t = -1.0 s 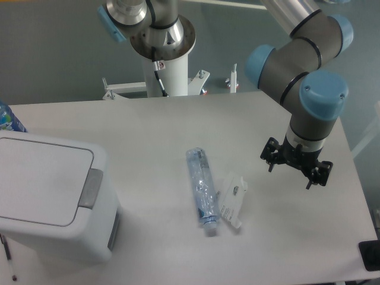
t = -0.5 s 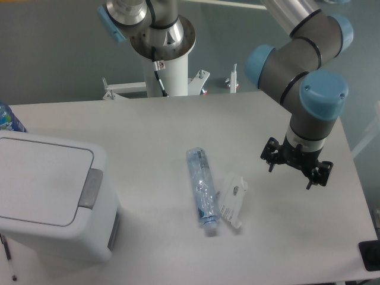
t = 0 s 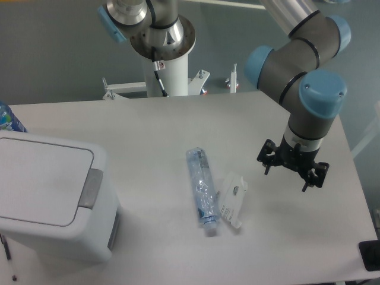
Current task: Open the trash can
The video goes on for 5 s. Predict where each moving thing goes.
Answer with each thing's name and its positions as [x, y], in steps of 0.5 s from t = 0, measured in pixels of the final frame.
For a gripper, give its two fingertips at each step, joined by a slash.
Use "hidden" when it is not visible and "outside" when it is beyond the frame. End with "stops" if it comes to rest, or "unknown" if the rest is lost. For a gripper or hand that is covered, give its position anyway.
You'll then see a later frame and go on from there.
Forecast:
gripper: [304, 190]/[268, 175] [291, 200]/[253, 192] [263, 216]/[219, 212] [206, 216]/[158, 208] [140, 204]/[92, 188] [135, 206]/[87, 190] [138, 209]/[92, 195] [136, 212]/[90, 198] [136, 213]/[90, 200] [136, 213]/[90, 200] [140, 213]/[93, 199]

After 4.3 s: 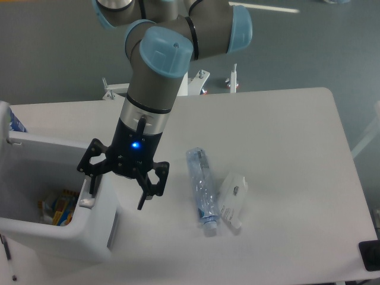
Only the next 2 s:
gripper: [136, 213]/[90, 200] [136, 212]/[89, 198] [189, 210]/[141, 199] [254, 208]/[211, 201] [299, 202]/[260, 193]

